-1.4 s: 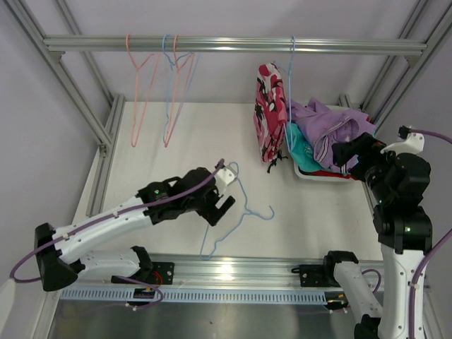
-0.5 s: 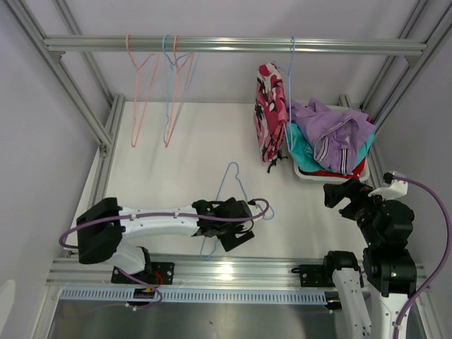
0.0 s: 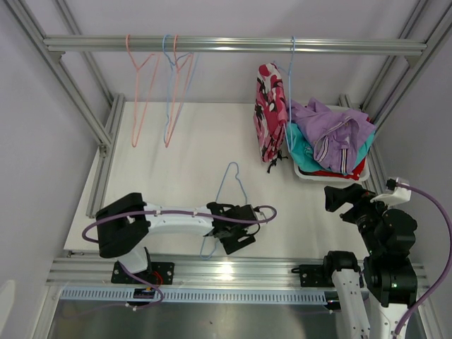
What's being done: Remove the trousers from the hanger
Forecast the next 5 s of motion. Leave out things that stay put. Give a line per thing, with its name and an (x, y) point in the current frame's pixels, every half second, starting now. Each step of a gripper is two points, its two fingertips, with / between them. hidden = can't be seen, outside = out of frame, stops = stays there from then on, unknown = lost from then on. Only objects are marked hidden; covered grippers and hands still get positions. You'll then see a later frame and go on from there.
light blue wire hanger: (232, 210) (234, 212) (236, 213) (241, 214) (242, 214) (236, 214) (226, 209) (224, 206) (229, 208) stops
left gripper: (255, 239)/(250, 227) (254, 238)/(250, 229) (253, 236)/(251, 230) (253, 234)/(252, 230) (245, 227)/(244, 224) (231, 219)/(229, 216) (216, 214)/(214, 211) (213, 213)/(212, 210) (218, 214)/(217, 211) (220, 211)/(219, 208) (220, 210)/(219, 207)
right gripper: (328, 210)/(340, 217) (328, 211)/(340, 217) (328, 212)/(340, 218) (328, 212)/(340, 218) (328, 212)/(340, 218) (328, 212)/(341, 218) (328, 212)/(340, 219) (323, 214)/(336, 222) (312, 195)/(329, 220) (309, 180)/(326, 201) (294, 162)/(308, 173)

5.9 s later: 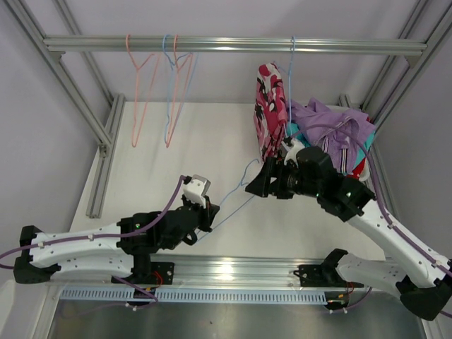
left gripper: (220, 209)/(219, 206) (218, 208)/(218, 205) (219, 208)/(218, 205) (219, 208)/(218, 205) (219, 208)/(218, 205) (222, 211)/(217, 206) (222, 224)/(211, 210) (223, 245)/(215, 222) (228, 255)/(224, 233) (231, 244)/(226, 231) (234, 236)/(231, 229)
right gripper: (245, 189)/(261, 196) (232, 201)/(247, 210) (220, 193)/(232, 203) (219, 194)/(226, 200) (217, 195)/(221, 199) (218, 196)/(219, 198) (221, 198)/(223, 200) (223, 202)/(225, 205) (222, 207)/(224, 210) (222, 210)/(224, 213) (222, 213)/(223, 216)

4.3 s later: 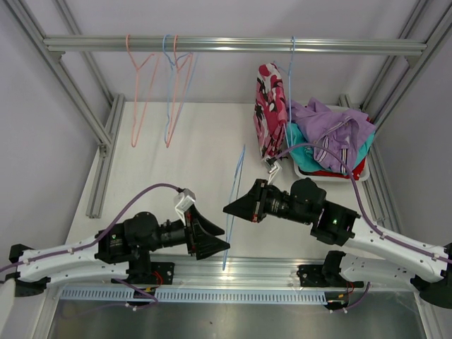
light blue wire hanger: (234, 201) (233, 204) (232, 208) (223, 198) (224, 198) (221, 193) (218, 183) (224, 140) (223, 113) (222, 95) (224, 87)
left gripper: (230, 246)/(225, 232) (233, 239)/(229, 230) (235, 231)/(234, 227) (234, 230)/(233, 226) (234, 230)/(234, 226) (230, 227)/(229, 224) (229, 217)/(228, 214) (239, 168)/(238, 166) (238, 136)/(238, 133) (236, 114)/(236, 111) (237, 102)/(236, 100)
right gripper: (222, 209)/(224, 212) (222, 212)/(223, 215) (222, 215)/(222, 217) (222, 214)/(223, 217) (223, 214)/(224, 217) (228, 214)/(230, 219) (256, 213)/(250, 223) (267, 214)/(256, 224) (272, 214)/(260, 223) (277, 215)/(264, 221) (277, 214)/(265, 220)

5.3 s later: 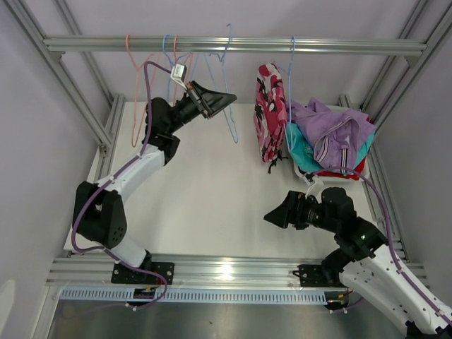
light blue wire hanger: (223, 83) (230, 88) (233, 90) (232, 90) (232, 90) (236, 90) (233, 90) (231, 90) (230, 90) (230, 90) (236, 90)
left gripper: (237, 98)/(236, 95) (234, 106)/(235, 101) (231, 114)/(233, 108) (226, 124)/(229, 119) (229, 138)/(232, 133) (240, 136)/(245, 131) (251, 132)/(255, 127) (261, 128)/(266, 123) (273, 123)/(278, 118) (288, 114)/(294, 109) (301, 104)/(306, 99)
right gripper: (277, 213)/(264, 218) (277, 215)/(264, 220) (277, 218)/(264, 223) (279, 221)/(265, 226) (283, 223)/(270, 224) (293, 224)/(277, 213) (303, 220)/(287, 212) (313, 215)/(298, 211) (320, 213)/(305, 211) (321, 214)/(307, 212) (322, 215)/(308, 213)

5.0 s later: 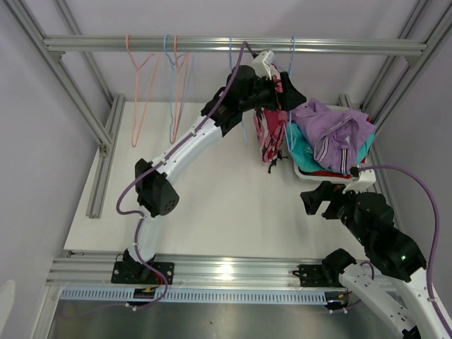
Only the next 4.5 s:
light blue wire hanger: (286, 94) (290, 94) (283, 93) (283, 87) (271, 94) (233, 143) (222, 161) (216, 169) stops
pink camouflage trousers: (270, 114) (275, 108) (278, 112) (280, 109) (272, 116) (250, 160) (234, 174) (226, 181) stops
left gripper: (302, 103)/(307, 98) (307, 100)/(307, 97) (299, 98)/(299, 95) (300, 92)/(300, 89) (286, 98)/(286, 95) (246, 148)/(245, 146) (232, 167)/(231, 164) (224, 176)/(223, 173) stops
right gripper: (322, 215)/(308, 213) (322, 215)/(308, 213) (323, 217)/(309, 215) (325, 218)/(311, 216) (325, 218)/(311, 216) (325, 219)/(311, 217) (314, 208)/(299, 208) (277, 212)/(264, 212) (245, 229)/(232, 236) (227, 230)/(215, 242)

